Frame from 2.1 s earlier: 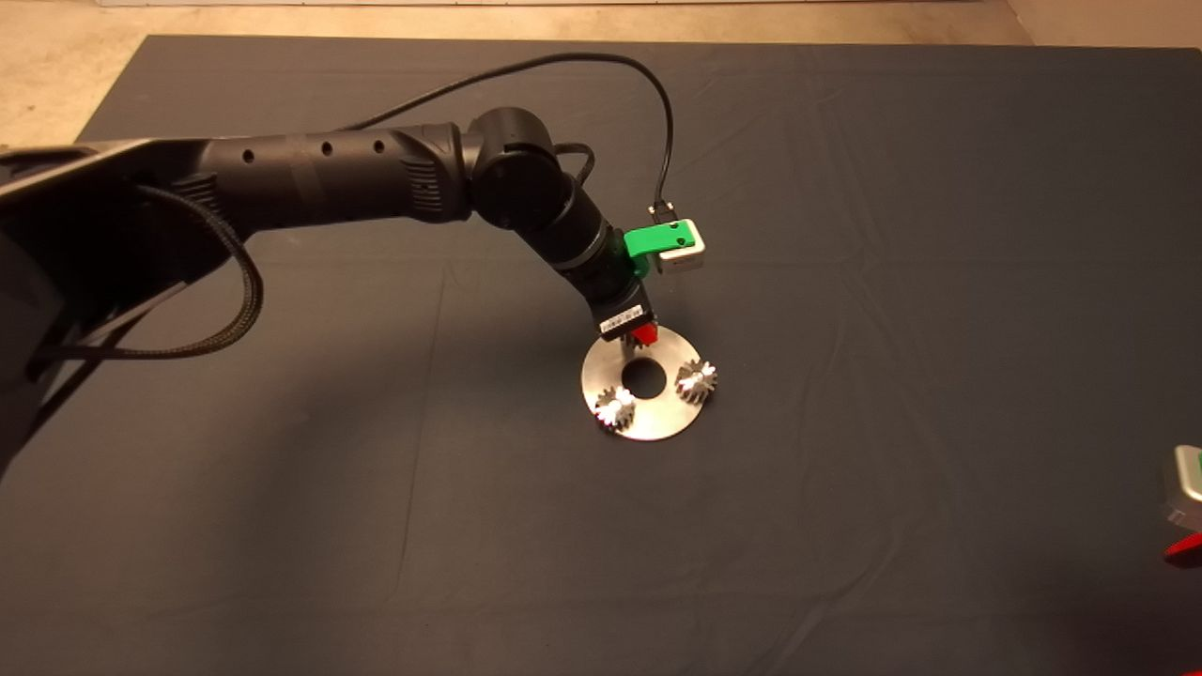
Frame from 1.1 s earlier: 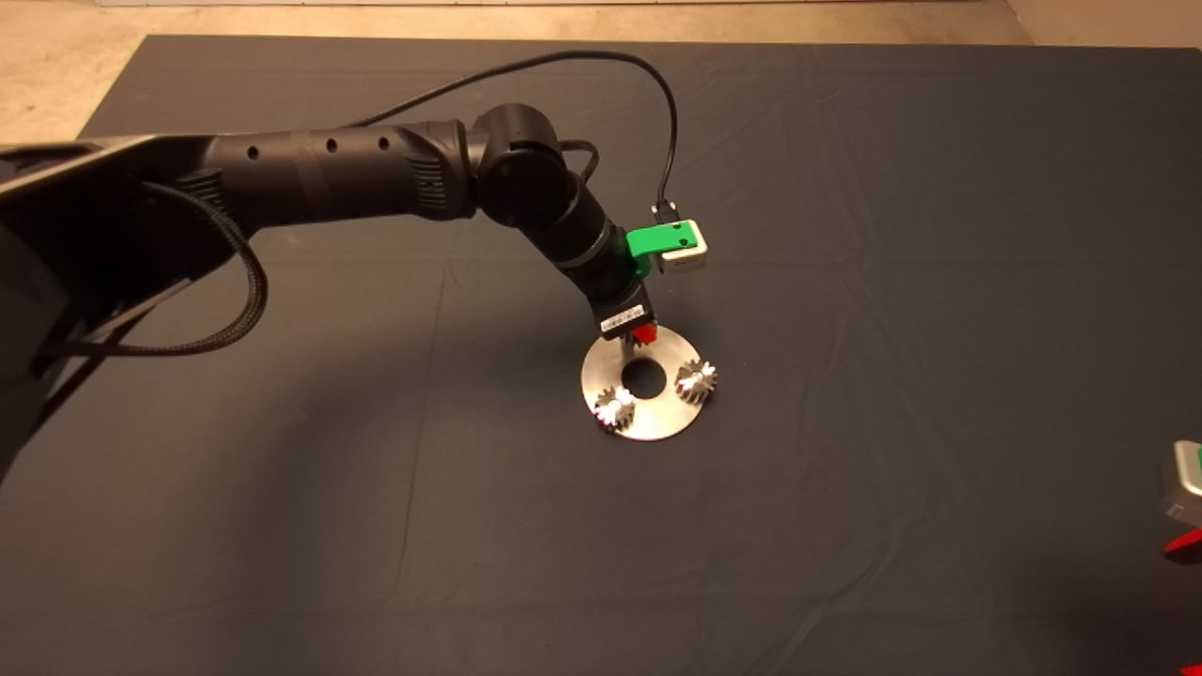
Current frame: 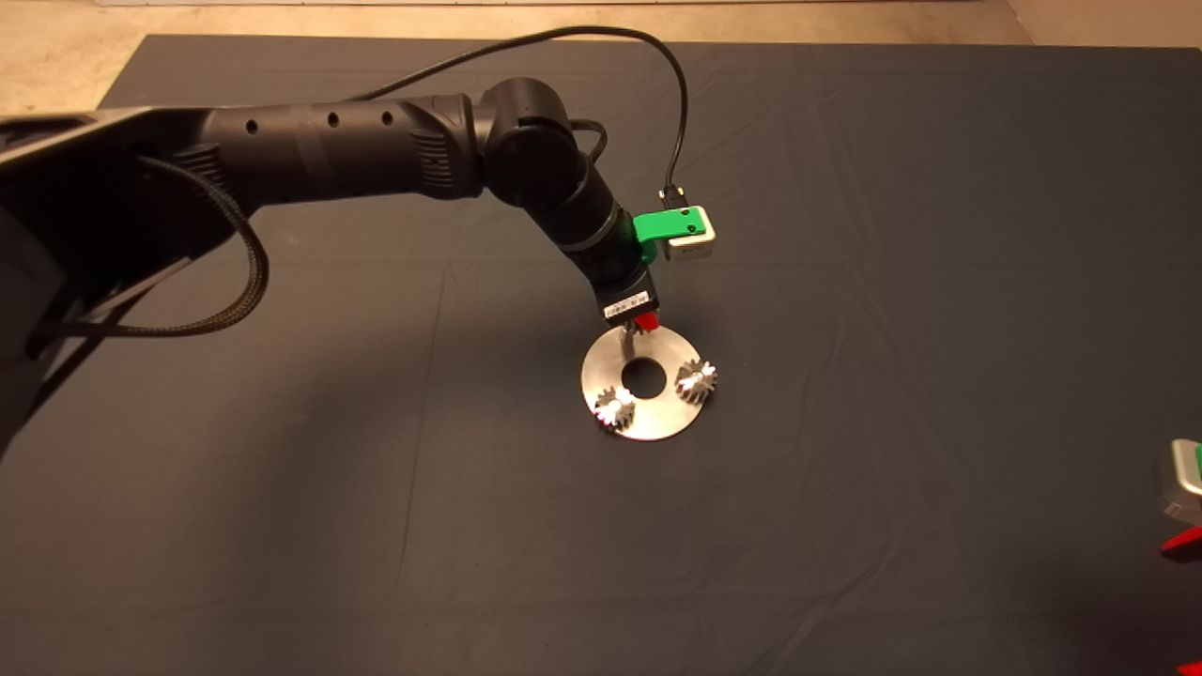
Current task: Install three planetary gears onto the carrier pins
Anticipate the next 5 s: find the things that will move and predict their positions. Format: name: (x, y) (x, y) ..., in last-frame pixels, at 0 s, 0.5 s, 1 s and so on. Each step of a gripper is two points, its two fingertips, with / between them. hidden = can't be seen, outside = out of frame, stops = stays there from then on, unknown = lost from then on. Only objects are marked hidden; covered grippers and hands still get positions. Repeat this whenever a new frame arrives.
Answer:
small silver planetary gear: (644, 319) (640, 316) (636, 315) (635, 327) (635, 327) (634, 327) (633, 327) (633, 327) (628, 330) (623, 334) (618, 338)
robot's left gripper: (647, 303)/(651, 316) (641, 299)/(646, 312) (641, 300)/(646, 312) (642, 312)/(647, 325) (642, 313)/(646, 325) (642, 312)/(646, 325) (640, 311)/(644, 324) (639, 312)/(642, 324) (626, 311)/(629, 323) (628, 314)/(631, 326) (629, 328)/(633, 341)

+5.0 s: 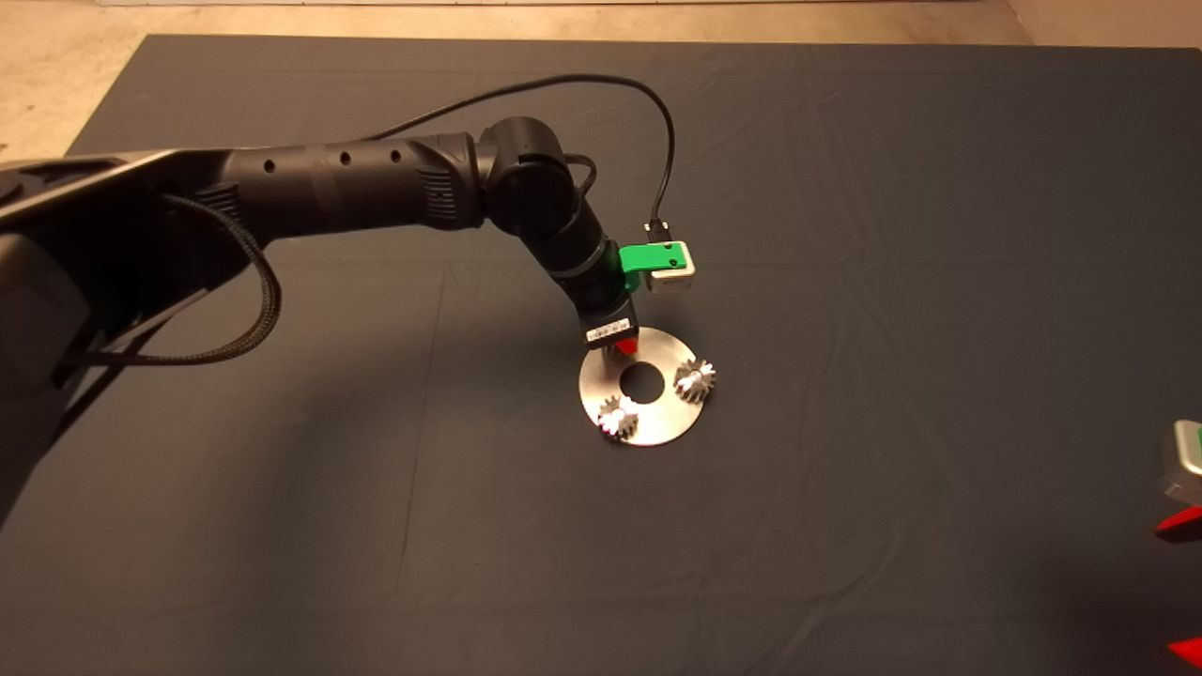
robot's left gripper: (629, 328)/(633, 341) (627, 330)/(630, 343) (626, 327)/(631, 347) (624, 324)/(632, 354) (626, 298)/(635, 333) (584, 252)/(595, 286) (492, 382)/(503, 429) (364, 522)/(385, 588) (418, 559)/(443, 622) (442, 547)/(466, 611) (453, 533)/(481, 593)
robot's right gripper: (1190, 648)/(1173, 546) (1187, 643)/(1171, 541) (1185, 638)/(1171, 538) (1182, 632)/(1169, 534) (1182, 632)/(1169, 534) (1183, 635)/(1170, 537) outside/(1141, 575) outside/(1046, 576) outside/(992, 607) outside/(900, 571) (880, 644)/(868, 532)

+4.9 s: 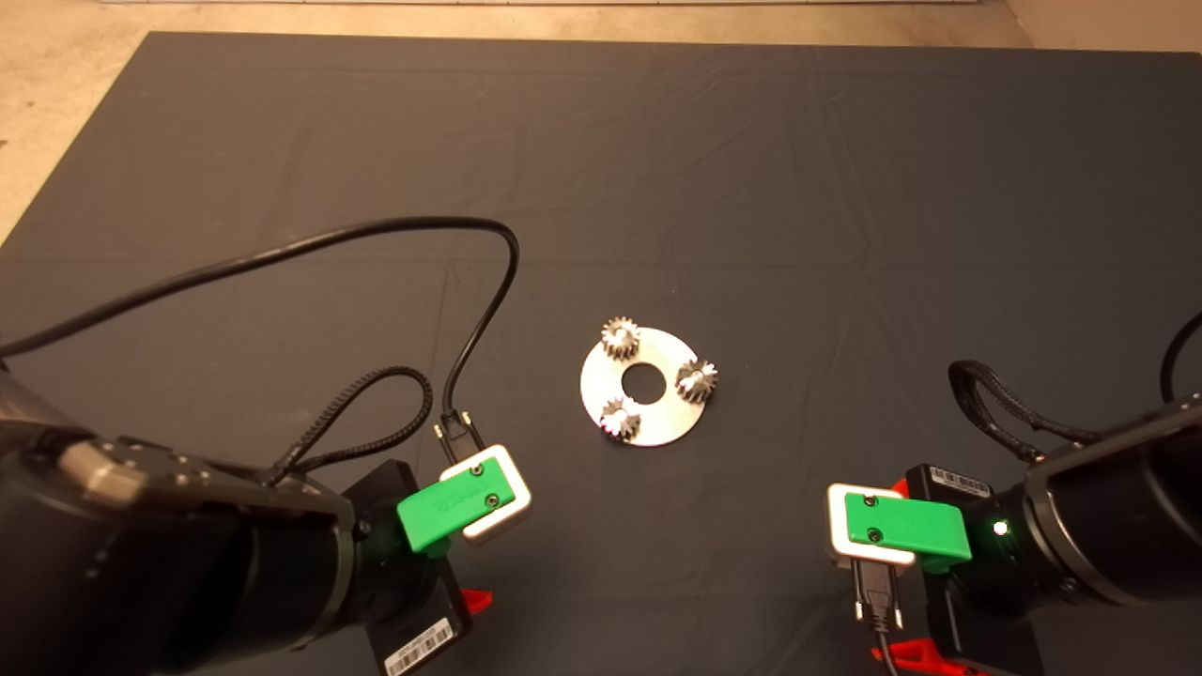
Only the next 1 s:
robot's left gripper: (451, 532)/(478, 592) (479, 597)/(508, 656) (484, 611)/(515, 670)
robot's right gripper: (881, 644)/(869, 532) (869, 634)/(867, 529) (907, 648)/(916, 554)

